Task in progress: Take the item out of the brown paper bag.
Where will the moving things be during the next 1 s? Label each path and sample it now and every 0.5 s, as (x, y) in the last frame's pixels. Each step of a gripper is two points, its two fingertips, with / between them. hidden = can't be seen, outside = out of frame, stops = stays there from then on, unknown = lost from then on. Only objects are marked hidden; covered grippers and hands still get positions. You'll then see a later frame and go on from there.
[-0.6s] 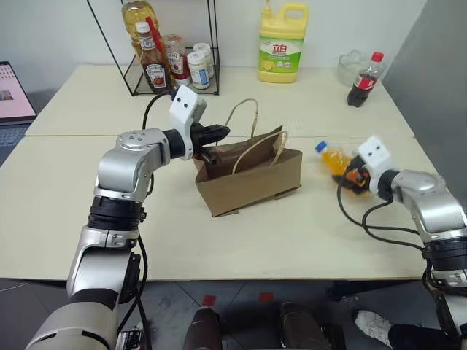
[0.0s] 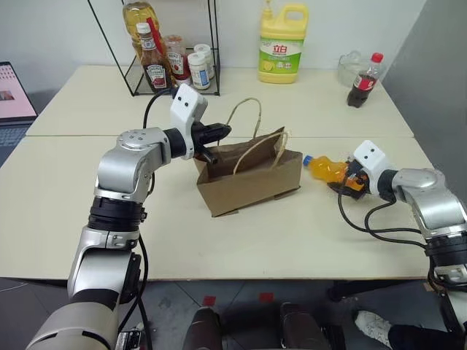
orange soda bottle: (337, 174) (337, 182) (340, 184)
brown paper bag: (250, 173) (253, 172) (260, 174)
left gripper: (230, 127)/(231, 130) (205, 127)/(225, 138) (143, 190)/(175, 195)
right gripper: (327, 184)/(348, 162) (320, 172)/(345, 154) (314, 201)/(347, 192)

